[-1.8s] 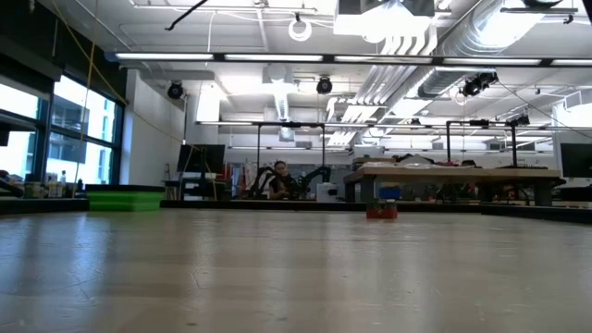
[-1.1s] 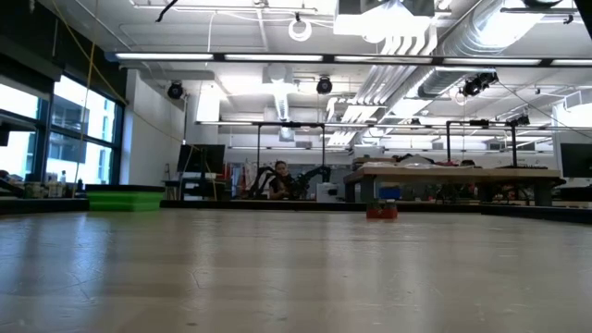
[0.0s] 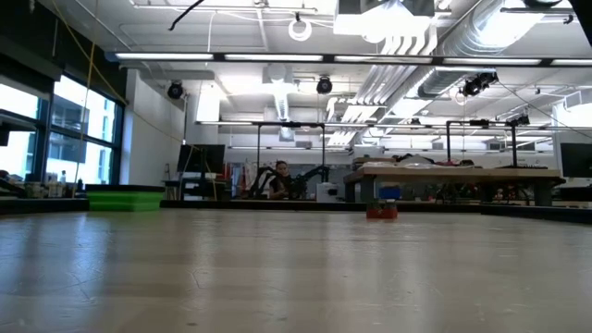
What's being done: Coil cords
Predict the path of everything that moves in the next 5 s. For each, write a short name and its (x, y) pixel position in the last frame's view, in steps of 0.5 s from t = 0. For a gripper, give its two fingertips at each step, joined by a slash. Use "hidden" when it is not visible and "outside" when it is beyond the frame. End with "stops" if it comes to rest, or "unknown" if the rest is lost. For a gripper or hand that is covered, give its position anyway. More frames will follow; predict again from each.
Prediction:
blue cord: (186, 12) (198, 19) (212, 27) (226, 41) (229, 42) (224, 34) (301, 20) hidden (215, 1) (216, 6) (218, 11)

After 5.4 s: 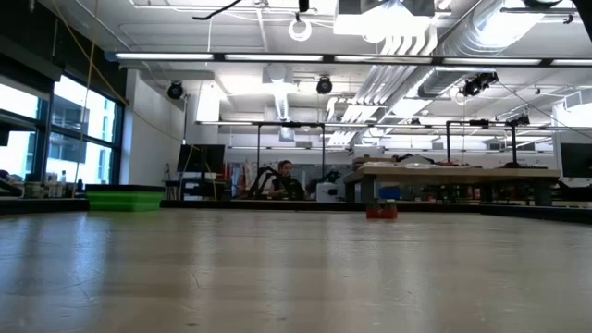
blue cord: (218, 11) hidden hidden hidden hidden hidden hidden hidden hidden hidden (289, 70)

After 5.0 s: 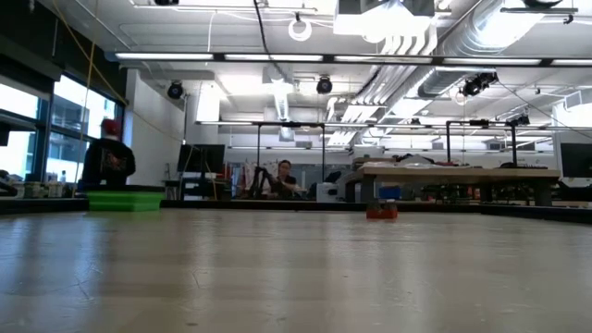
blue cord: (289, 70) (231, 81) (273, 70) (235, 58) (266, 46) (268, 70) (262, 50) (266, 55) (266, 50) (262, 31) (208, 14)
robot's right gripper: outside outside (303, 30)/(303, 42) (279, 25)/(282, 40) (280, 14)/(281, 32) (292, 28)/(293, 44) (289, 13)/(289, 31) (284, 20)/(287, 35) (280, 26)/(281, 32) (275, 11)/(275, 11) outside

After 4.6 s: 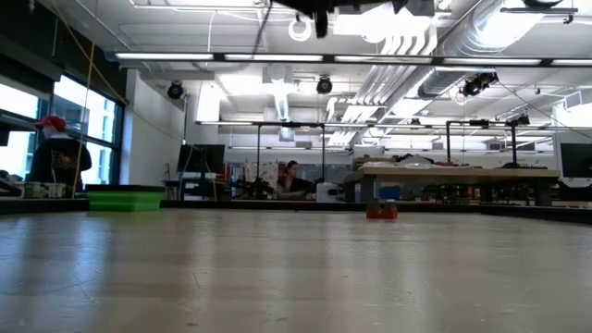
blue cord: (261, 28) (194, 10) hidden hidden hidden hidden hidden (296, 14) hidden hidden hidden

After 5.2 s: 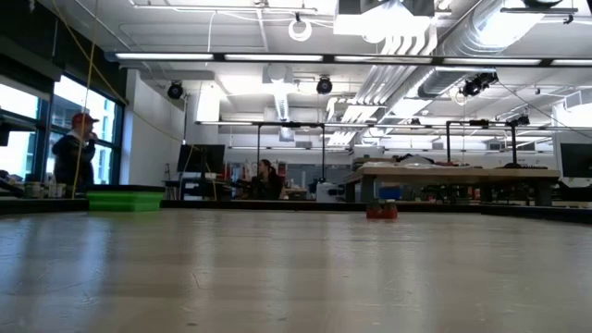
blue cord: hidden hidden hidden hidden hidden hidden hidden (339, 8) (322, 13) (304, 14) (304, 10)

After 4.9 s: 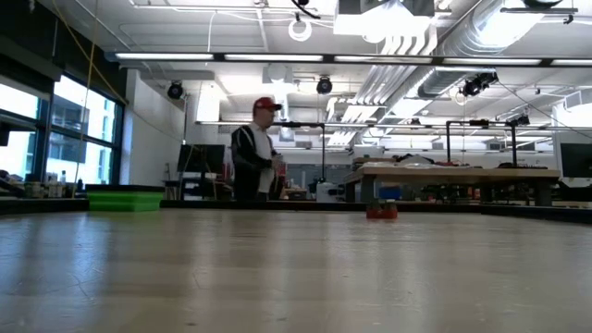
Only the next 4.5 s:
blue cord: (304, 10) (304, 10) (272, 96) (240, 182) (233, 217) (242, 218) stops
black spool: hidden hidden hidden (30, 191) (28, 191) (25, 191) (25, 191) (25, 191) (25, 191) (48, 178)
robot's left gripper: outside outside outside outside (143, 79)/(143, 78) (53, 115)/(73, 98) (8, 123)/(49, 114) outside/(47, 147) (3, 162)/(41, 161) (23, 166)/(36, 166)
robot's right gripper: outside outside outside outside (301, 56)/(302, 62) (334, 89)/(341, 102) (335, 105)/(346, 115) (333, 104)/(344, 114) stops

